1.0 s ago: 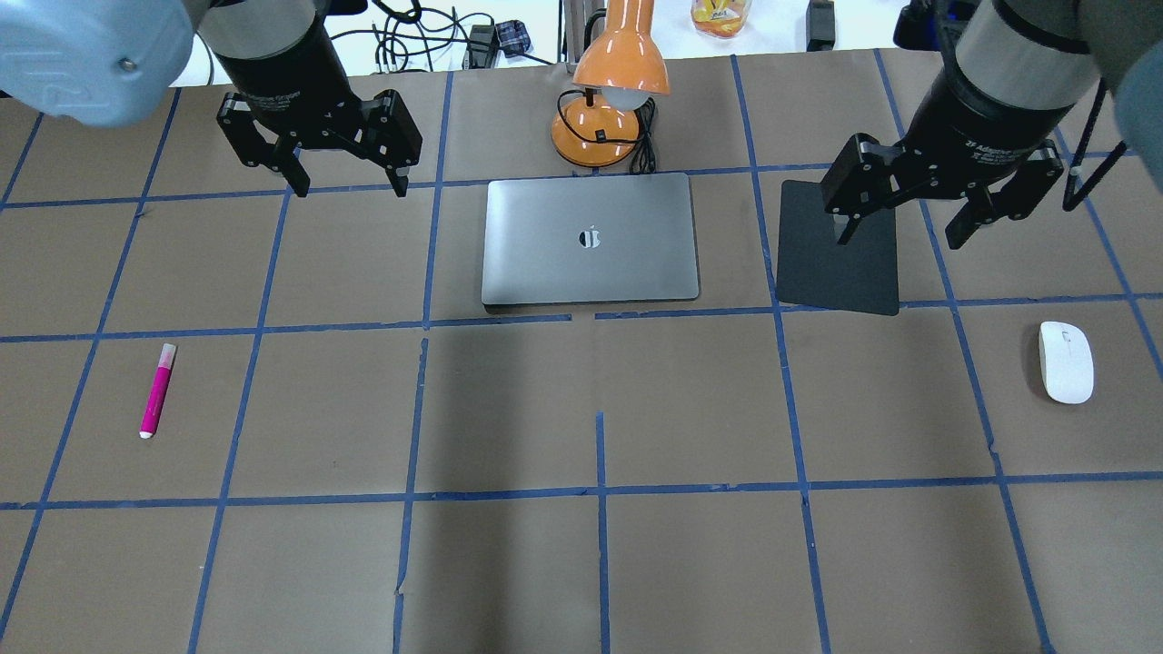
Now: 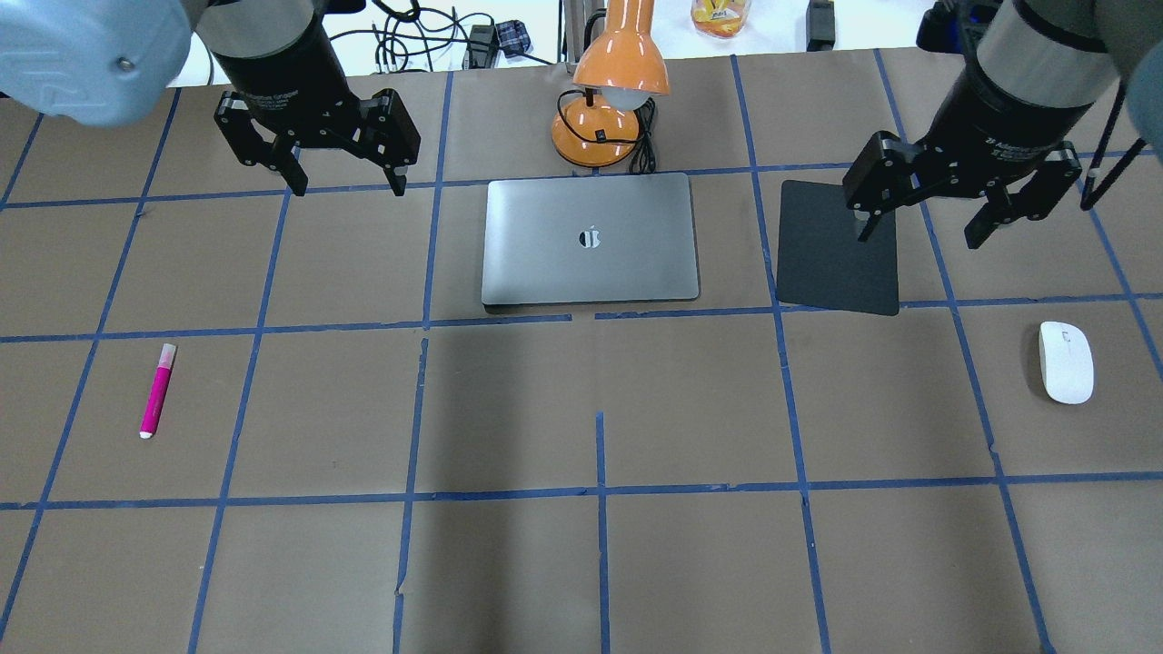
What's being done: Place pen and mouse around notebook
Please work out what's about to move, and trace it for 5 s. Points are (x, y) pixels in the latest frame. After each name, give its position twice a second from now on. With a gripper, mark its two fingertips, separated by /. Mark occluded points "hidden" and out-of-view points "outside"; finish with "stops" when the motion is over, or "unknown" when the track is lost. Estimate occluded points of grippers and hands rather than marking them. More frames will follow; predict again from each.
pink marker pen: (158, 391) (158, 391) (158, 391) (158, 391) (158, 391) (156, 391) (155, 391) (163, 385) (181, 373) (236, 357) (316, 344)
white computer mouse: (1067, 362) (1067, 362) (1067, 362) (1067, 362) (1067, 362) (1067, 362) (1067, 362) (1068, 362) (1069, 364) (1082, 363) (1100, 347)
robot's left gripper: (309, 190)/(399, 189) (299, 196)/(388, 195) (203, 248)/(291, 246) (133, 295)/(210, 298) (119, 350)/(181, 357) (128, 383)/(183, 388) (152, 392)/(178, 394) (156, 391)/(171, 392) (164, 378)/(180, 376) (232, 364)/(248, 357) (347, 349)/(361, 337)
robot's right gripper: (863, 235)/(964, 242) (1007, 256)/(1108, 276) (1078, 301)/outside (1063, 317)/(1144, 331) (1046, 325)/(1122, 339) (1033, 337)/(1106, 351) (1026, 344)/(1097, 358) (1028, 352)/(1097, 364) (1035, 358)/(1092, 368) (1056, 361)/(1106, 369) (1071, 332)/(1122, 339)

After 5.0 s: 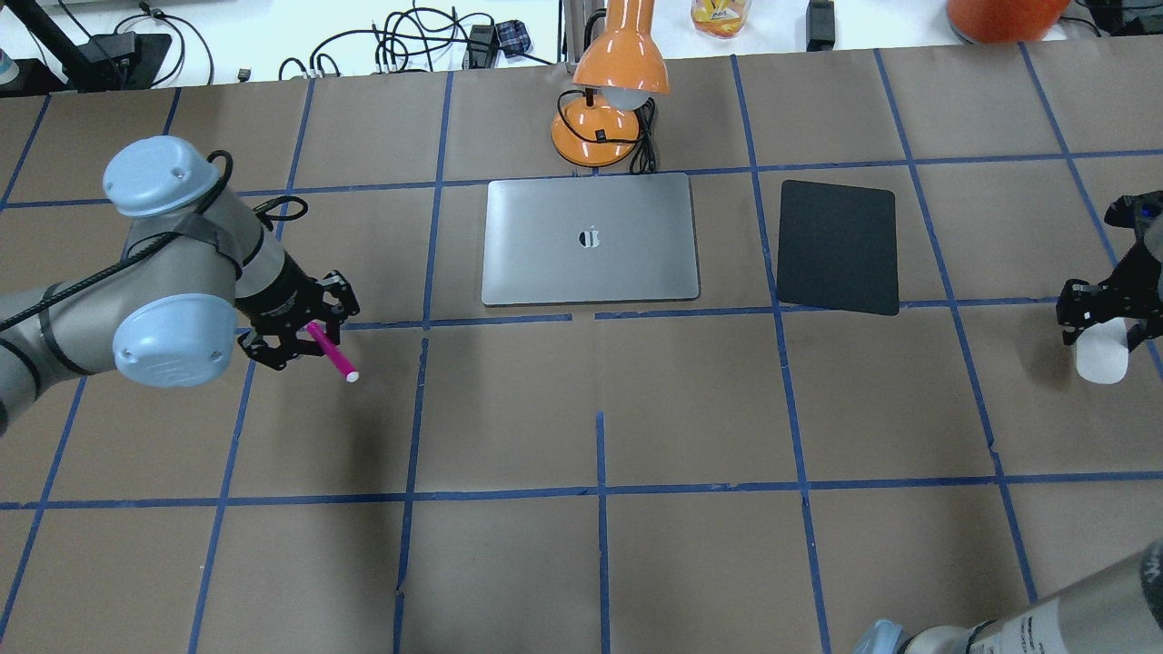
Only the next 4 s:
pink marker pen: (323, 343) (485, 337) (541, 353) (587, 371) (600, 376) stops
white computer mouse: (1101, 345) (1045, 288) (960, 255) (872, 225) (842, 219) stops
robot's left gripper: (360, 347)/(374, 335) (491, 347)/(499, 332) (568, 376)/(571, 361) (597, 382)/(600, 364) (573, 377)/(601, 325) (476, 331)/(545, 292) (361, 259)/(448, 248) (313, 220)/(400, 218) (307, 215)/(395, 213)
robot's right gripper: (1069, 327)/(1121, 334) (1014, 280)/(1062, 286) (913, 230)/(958, 235) (838, 211)/(879, 214) (818, 216)/(862, 219) (813, 204)/(877, 206) (822, 182)/(902, 182) (845, 201)/(939, 199) (823, 219)/(918, 225)

